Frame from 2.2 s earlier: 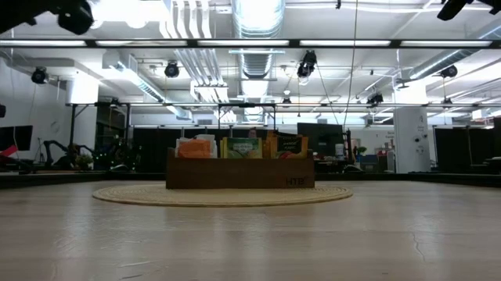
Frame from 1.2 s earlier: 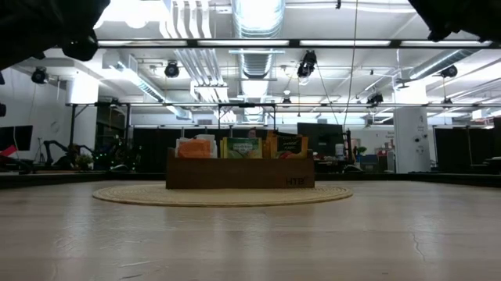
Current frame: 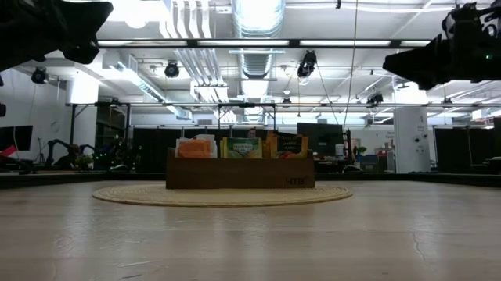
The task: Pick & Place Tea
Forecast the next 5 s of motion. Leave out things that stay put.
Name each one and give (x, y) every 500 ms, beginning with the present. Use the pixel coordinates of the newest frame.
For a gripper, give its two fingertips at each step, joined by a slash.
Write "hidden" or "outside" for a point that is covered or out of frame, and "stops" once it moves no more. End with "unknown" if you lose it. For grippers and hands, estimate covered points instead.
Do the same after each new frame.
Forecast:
robot's right gripper: (385, 61)/(382, 67) (384, 80)/(381, 83) (384, 80)/(381, 85) (382, 77)/(381, 83) (381, 84)/(383, 90) (381, 85)/(383, 91) (400, 55)/(388, 61) (404, 61)/(390, 67) stops

